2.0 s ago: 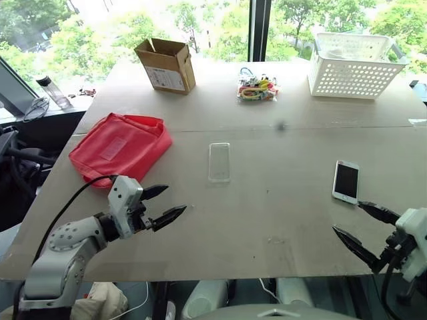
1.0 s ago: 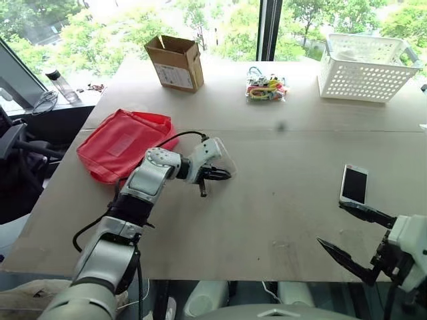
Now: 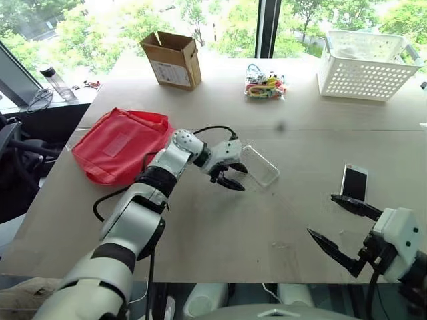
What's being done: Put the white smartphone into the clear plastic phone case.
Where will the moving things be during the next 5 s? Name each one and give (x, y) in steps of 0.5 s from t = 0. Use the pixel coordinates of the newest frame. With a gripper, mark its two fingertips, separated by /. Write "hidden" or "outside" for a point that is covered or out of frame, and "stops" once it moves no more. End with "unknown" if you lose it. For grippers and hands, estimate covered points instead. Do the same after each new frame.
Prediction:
clear plastic phone case: (258, 166) (256, 163) (257, 170) (259, 177) (260, 179) (258, 179) (259, 180) (252, 179) stops
white smartphone: (354, 185) (350, 183) (350, 183) (349, 183) (348, 182) (346, 181) (344, 179) (309, 155) (289, 165) (269, 175) (269, 175)
left gripper: (248, 172)/(245, 189) (250, 169)/(249, 181) (257, 176)/(257, 184) (264, 182)/(264, 188) (269, 172)/(273, 189) (268, 146)/(276, 178) (266, 143)/(276, 176) (253, 135)/(267, 165) (232, 151)/(247, 180) (211, 168)/(226, 194) (207, 170)/(222, 196)
right gripper: (306, 228)/(330, 196) (308, 229)/(333, 198) (312, 221)/(339, 195) (316, 214)/(346, 191) (325, 195)/(356, 184) (329, 182)/(358, 181) (332, 181)/(354, 181) (300, 163)/(319, 157) (285, 175)/(293, 160) (270, 186)/(268, 164) (271, 186)/(267, 164)

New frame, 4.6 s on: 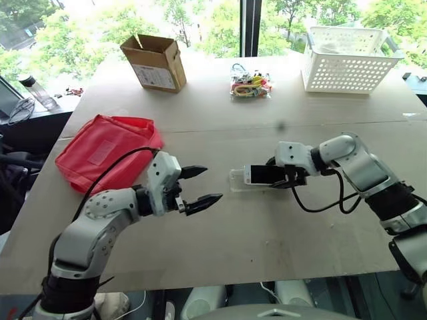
white smartphone: (269, 175) (269, 176) (269, 176) (270, 178) (269, 176) (269, 175) (268, 175) (270, 176) (271, 176) (268, 176) (259, 177)
left gripper: (207, 169)/(223, 195) (207, 170)/(222, 197) (206, 172)/(221, 199) (206, 171)/(221, 198) (206, 172)/(221, 199) (206, 173)/(222, 199) (206, 172)/(222, 199) (210, 176)/(221, 196) (222, 183)/(224, 188) (233, 181)/(233, 183) (235, 180)/(235, 182)
right gripper: (270, 186)/(267, 164) (271, 186)/(267, 164) (271, 187)/(267, 165) (272, 188)/(266, 166) (273, 187)/(268, 164) (270, 184)/(268, 163) (254, 177)/(253, 173) (260, 174)/(260, 171) (282, 168)/(281, 165) (289, 174)/(289, 171) (270, 177)/(270, 173)

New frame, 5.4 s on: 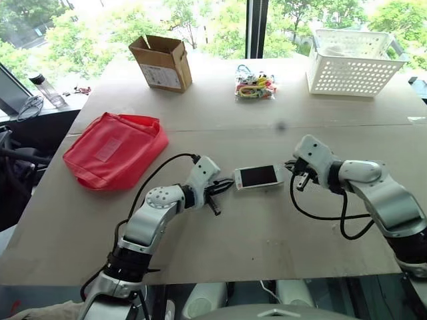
left gripper: (234, 180)/(234, 182) (230, 178)/(230, 180) (225, 175)/(227, 177) (233, 175)/(234, 177) (241, 174)/(242, 176) (250, 173)/(251, 176) (249, 177)/(250, 179) (248, 181)/(249, 183) stops
right gripper: (285, 166)/(285, 163) (284, 166)/(284, 163) (283, 167)/(283, 164) (283, 167)/(283, 164) (277, 168)/(277, 165) (272, 169)/(272, 166) (268, 172)/(268, 170) (266, 175)/(266, 173) (267, 175)/(267, 172) (267, 176)/(267, 173) (270, 179)/(270, 177)

